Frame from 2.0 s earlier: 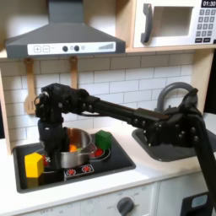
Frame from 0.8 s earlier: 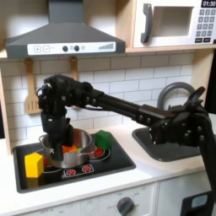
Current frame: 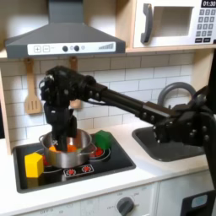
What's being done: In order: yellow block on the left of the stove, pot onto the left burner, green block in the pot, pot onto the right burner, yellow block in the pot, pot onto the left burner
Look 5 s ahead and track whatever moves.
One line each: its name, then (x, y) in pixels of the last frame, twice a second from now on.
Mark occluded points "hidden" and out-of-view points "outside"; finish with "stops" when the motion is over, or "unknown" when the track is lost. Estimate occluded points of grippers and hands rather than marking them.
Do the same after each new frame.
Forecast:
gripper: (66, 141) (76, 139) (87, 140) (99, 143) (107, 143) (114, 138) (116, 138) (116, 137) (113, 138) (114, 138) (119, 137)

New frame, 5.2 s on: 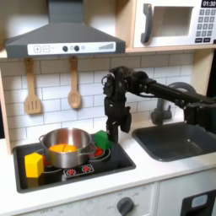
gripper: (119, 134) (119, 128) (116, 129) (111, 130) (109, 130) (106, 132) (105, 135) (104, 135) (103, 136) (103, 139) (103, 141)

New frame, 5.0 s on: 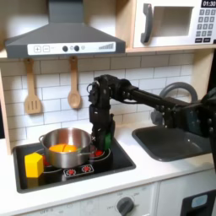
green block: (103, 141) (102, 142) (101, 142) (103, 142) (107, 141) (113, 139) (115, 134) (113, 129) (110, 128) (107, 127) (104, 127)
gripper: (103, 141) (103, 141) (103, 141) (105, 141) (109, 140) (116, 139) (118, 132) (115, 127) (110, 126) (107, 124) (106, 125)

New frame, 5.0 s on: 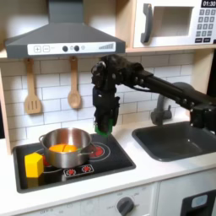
green block: (104, 127) (100, 128) (94, 126) (89, 125) (82, 128) (75, 133) (71, 137) (68, 141) (67, 143) (67, 145) (70, 151)
gripper: (106, 125) (102, 127) (100, 122) (92, 123) (85, 127) (78, 131) (74, 135) (71, 140) (71, 141) (70, 144) (70, 144)

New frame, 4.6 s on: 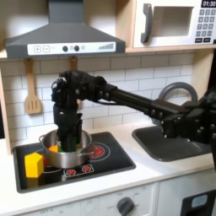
green block: (67, 145) (70, 152) (70, 154) stops
orange toy carrot: (65, 150) (70, 148) stops
gripper: (70, 144) (70, 144) (71, 144) (72, 140) (72, 139) (72, 138) (77, 136) (89, 135) (101, 137) (111, 136) (117, 139)

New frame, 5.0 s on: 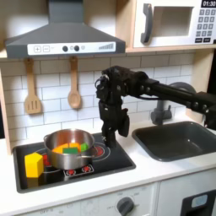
gripper: (117, 139) (116, 138) (110, 134) (101, 134) (88, 135) (77, 139) (70, 146) (70, 148) (72, 140) (71, 139) (68, 142)

